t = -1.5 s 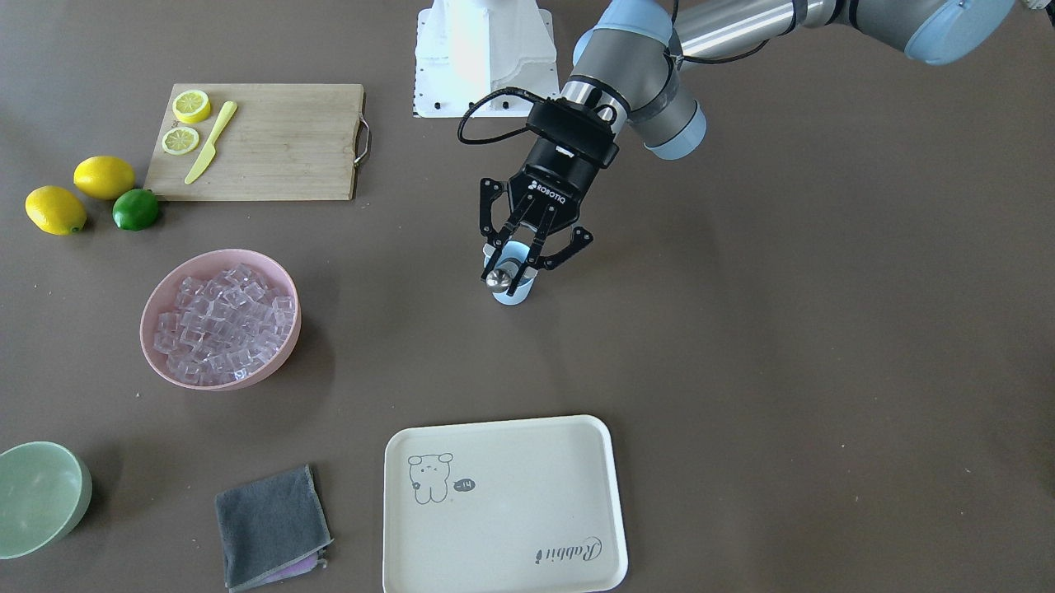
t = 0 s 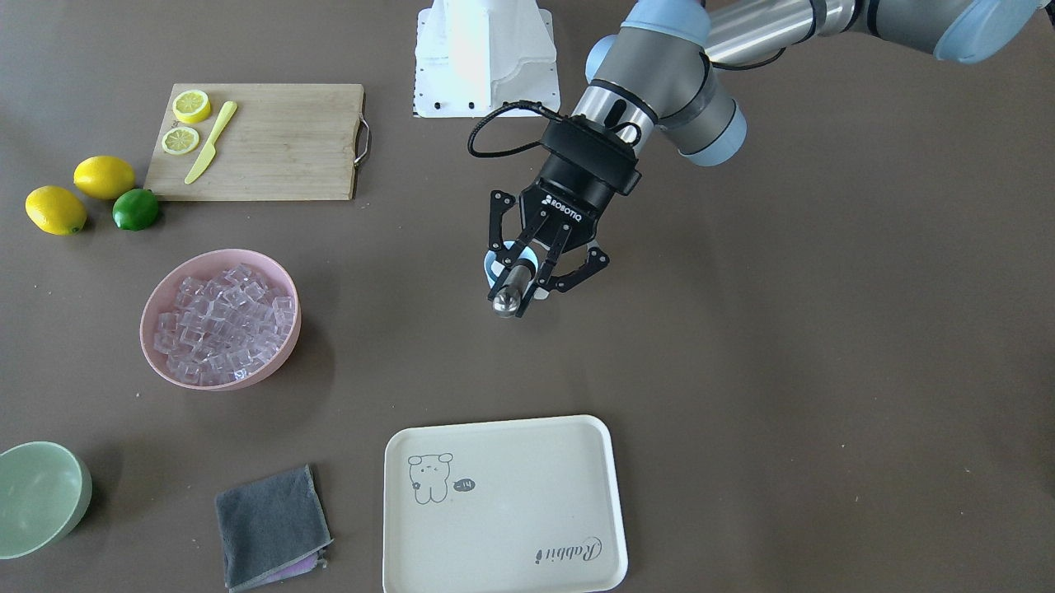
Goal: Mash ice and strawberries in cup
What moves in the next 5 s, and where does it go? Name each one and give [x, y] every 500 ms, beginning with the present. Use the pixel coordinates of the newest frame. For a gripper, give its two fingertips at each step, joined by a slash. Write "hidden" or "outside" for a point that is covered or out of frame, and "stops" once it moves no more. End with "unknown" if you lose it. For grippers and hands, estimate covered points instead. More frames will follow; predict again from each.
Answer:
steel muddler with black tip: [509, 292] [665, 290] [821, 289] [977, 288] [962, 290] [946, 292] [935, 293] stops
robot's left gripper: [511, 314]/[489, 301] [736, 370]/[715, 360] [950, 351]/[933, 349] [999, 331]/[982, 330] [991, 324]/[974, 323] [965, 330]/[939, 327] outside/[1022, 316] outside outside outside outside

